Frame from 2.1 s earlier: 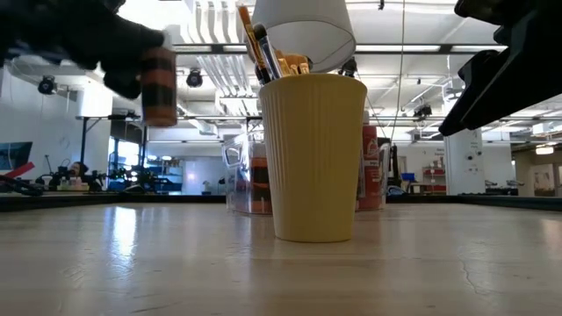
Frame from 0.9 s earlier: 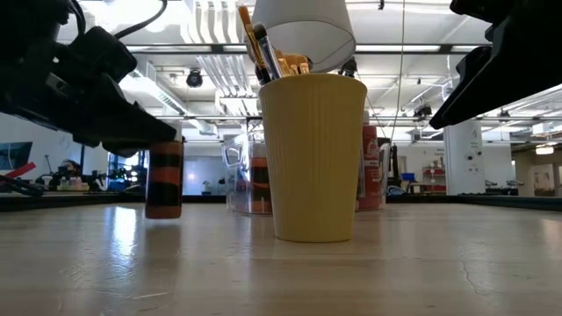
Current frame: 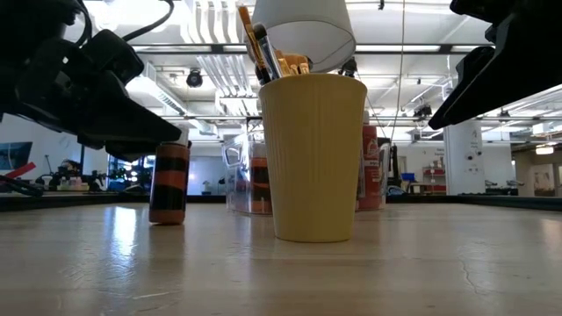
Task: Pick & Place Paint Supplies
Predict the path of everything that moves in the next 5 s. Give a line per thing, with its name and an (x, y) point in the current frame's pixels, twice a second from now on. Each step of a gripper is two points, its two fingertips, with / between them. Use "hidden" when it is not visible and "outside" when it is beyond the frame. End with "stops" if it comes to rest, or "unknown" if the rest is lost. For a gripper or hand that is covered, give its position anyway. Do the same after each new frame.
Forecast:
orange paint bottle with black stripes: (170, 176) (165, 176) (165, 176) (165, 176) (165, 176) (165, 176) (165, 176) (165, 176) (165, 176) (165, 176) (174, 164)
robot's left gripper: (188, 147)/(179, 135) (188, 130)/(177, 117) (176, 80)/(161, 65) (182, 62)/(173, 44) (181, 105)/(175, 91) (178, 117)/(173, 104) (180, 129)/(177, 118) (180, 142)/(175, 132) (180, 144)/(174, 134) stops

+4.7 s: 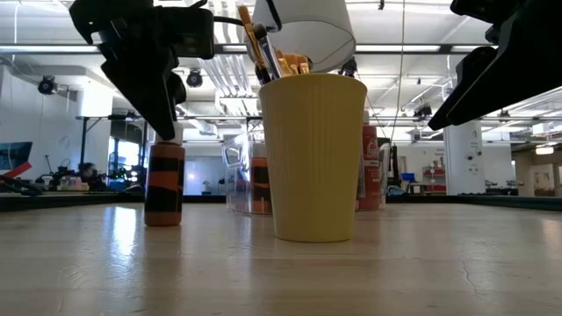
orange paint bottle with black stripes: (165, 176) (179, 157) (234, 54) (270, 81) (273, 110) (275, 131) (275, 156) (273, 171) stops
robot's left gripper: (180, 143)/(175, 137) (191, 128)/(188, 121) (232, 34)/(231, 22) (261, 50)/(264, 43) (268, 91)/(272, 87) (271, 113)/(276, 110) (274, 135)/(279, 132) (274, 154)/(279, 152) (275, 155)/(280, 153) (273, 154)/(281, 151) (274, 143)/(282, 138)
robot's right gripper: (444, 123)/(429, 131) (444, 123)/(429, 131) (444, 123)/(429, 131) (445, 124)/(430, 131) (447, 128)/(431, 133) (448, 129)/(432, 134) (449, 132)/(433, 136) (450, 135)/(434, 138) (452, 139)/(436, 142) (454, 146)/(439, 147) (453, 145)/(439, 147)

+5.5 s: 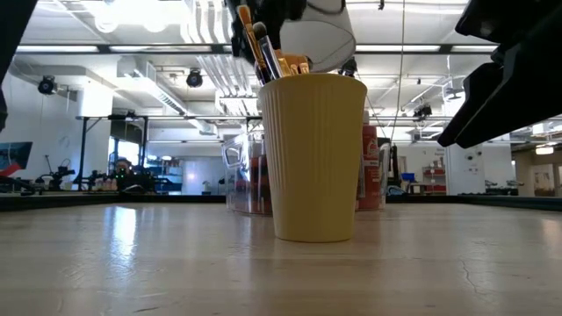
robot's left gripper: (274, 85)/(278, 79) outside (183, 8)/(181, 5) (159, 37)/(155, 36) (151, 44)/(146, 43) (148, 71)/(144, 70) (140, 100)/(136, 100) (138, 110)/(134, 110) stops
robot's right gripper: (454, 146)/(439, 147) (472, 126)/(444, 135) (471, 55)/(451, 75) (479, 84)/(477, 86) (458, 78)/(457, 78) (442, 100)/(442, 100) (453, 106)/(453, 107) stops

